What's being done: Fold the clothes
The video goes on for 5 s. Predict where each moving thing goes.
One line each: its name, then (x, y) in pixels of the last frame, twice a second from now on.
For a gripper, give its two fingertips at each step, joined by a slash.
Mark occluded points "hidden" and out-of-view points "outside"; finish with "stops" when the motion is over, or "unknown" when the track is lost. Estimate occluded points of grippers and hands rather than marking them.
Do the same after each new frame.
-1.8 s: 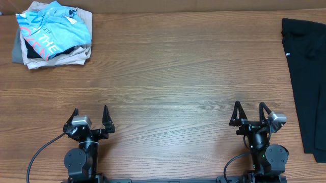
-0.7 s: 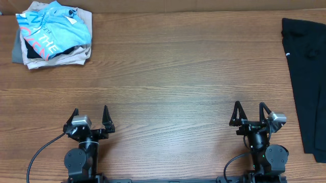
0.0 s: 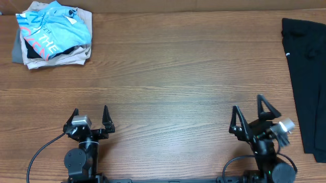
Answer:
black t-shirt: (312, 81) (312, 81) (312, 81) (312, 81) (312, 81) (312, 81) (292, 73) (244, 61) (197, 62) (169, 64) (169, 64)
robot's left gripper: (78, 110)/(105, 106) (78, 110)/(105, 106) (78, 110)/(105, 106) (78, 110)/(105, 106) (78, 110)/(105, 106) (78, 110)/(105, 106) (78, 110)/(105, 106) (78, 110)/(105, 106) (78, 110)/(105, 106) (78, 107)/(106, 104) (99, 97)/(123, 102)
robot's right gripper: (236, 105)/(259, 95) (267, 54)/(300, 56) (306, 13)/outside (312, 27)/outside (305, 40)/(319, 50) (311, 46)/(312, 47) (280, 21)/(280, 21) (157, 41)/(157, 41) (120, 69)/(137, 68) (207, 47)/(224, 60) (235, 55)/(255, 68)

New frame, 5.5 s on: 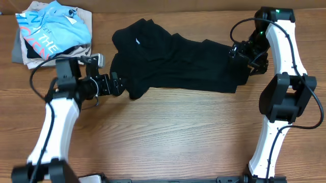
black t-shirt: (169, 64) (169, 64) (169, 64) (169, 64) (169, 64) (170, 62) (168, 61) (167, 61) (166, 64) (167, 79) (170, 102)
robot's left gripper: (109, 83)/(127, 79) (100, 90)/(120, 82) (104, 89)/(117, 84) (108, 89)/(114, 86) (113, 90)/(113, 90) (111, 89)/(111, 89) (98, 82)/(112, 77) (115, 85)/(127, 80) (125, 87)/(125, 87) (115, 90)/(115, 90) (111, 111)/(111, 111)
robot's right gripper: (229, 64)/(250, 75) (225, 69)/(245, 80) (211, 78)/(229, 85) (215, 78)/(228, 83) (225, 78)/(226, 78) (231, 71)/(231, 71) (246, 68)/(246, 68) (243, 71)/(243, 71) (242, 71)/(242, 71) (258, 87)/(258, 87) (252, 119)/(252, 119)

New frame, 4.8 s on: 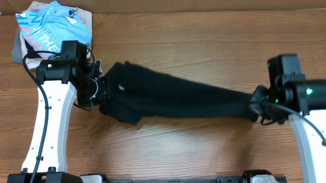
black t-shirt: (168, 97) (168, 107) (167, 113) (166, 114) (164, 113) (161, 111) (154, 107) (150, 104) stops
robot's left gripper: (111, 100)/(111, 100) (114, 128)/(114, 127) (103, 141)/(127, 131) (106, 105)/(128, 98) (112, 93)/(131, 88) (123, 86)/(123, 86) (110, 84)/(110, 83) (106, 80)/(106, 79) stops
robot's right gripper: (257, 110)/(257, 110) (246, 117)/(250, 120) (235, 99)/(258, 113) (228, 91)/(250, 104) (230, 88)/(242, 95) (229, 92)/(232, 94) (224, 99)/(226, 100) (220, 83)/(221, 84) (225, 77)/(225, 77) (228, 87)/(228, 87) (223, 92)/(223, 92)

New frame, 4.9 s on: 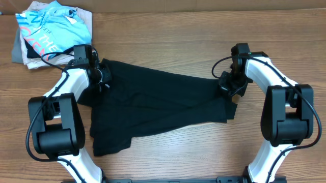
black t-shirt: (150, 102) (150, 102) (145, 93) (145, 93) (145, 93) (145, 90) (144, 87) (144, 83) stops
robot's left gripper: (107, 79)/(107, 79) (107, 77)/(107, 77) (106, 64)/(106, 64) (105, 66)/(106, 66) (105, 67)/(105, 67) (106, 66)/(106, 66) (108, 58)/(109, 58) (101, 61)/(104, 59) (83, 56)/(104, 44) (71, 88)/(95, 75) (80, 115)/(103, 102)
robot's right gripper: (223, 93)/(223, 93) (218, 83)/(218, 83) (229, 65)/(229, 65) (231, 80)/(231, 80) (218, 94)/(218, 94) (211, 77)/(211, 77) (214, 57)/(214, 57) (250, 60)/(250, 60) (259, 36)/(268, 43) (239, 37)/(255, 46) (228, 66)/(254, 76)

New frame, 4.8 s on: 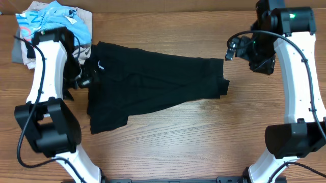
black t-shirt: (144, 82) (144, 82) (144, 82) (144, 82) (144, 82) (144, 82) (144, 82) (144, 83) (146, 84) (151, 89) (153, 88)
robot's left gripper: (75, 101)/(98, 89) (89, 126)/(111, 113) (84, 130)/(103, 117) (96, 123)/(96, 123) (96, 123)/(96, 123) (99, 124)/(99, 124) (99, 124)/(99, 124) (98, 125)/(98, 125) (96, 120)/(96, 120) (93, 124)/(94, 124) (91, 108)/(91, 108)
robot's right gripper: (227, 61)/(253, 72) (224, 66)/(250, 76) (218, 68)/(245, 77) (218, 69)/(245, 77) (208, 78)/(229, 84) (210, 83)/(221, 85) (212, 89)/(219, 91) (218, 92)/(218, 92) (225, 98)/(225, 98) (236, 109)/(236, 109) (234, 102)/(234, 102)

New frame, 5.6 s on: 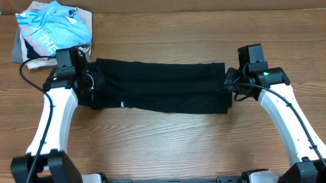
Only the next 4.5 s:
robot's left gripper: (101, 80)/(102, 79) (102, 73)/(103, 72) (89, 74)/(109, 64) (85, 79)/(106, 67) (85, 81)/(107, 70) (86, 82)/(107, 70) stops
robot's right gripper: (230, 83)/(231, 83) (229, 76)/(229, 76) (222, 78)/(243, 87) (230, 82)/(249, 92) (217, 89)/(234, 98) (213, 95)/(216, 96) (229, 90)/(230, 90) (232, 79)/(232, 79) (188, 87)/(188, 87) (160, 91)/(181, 93)

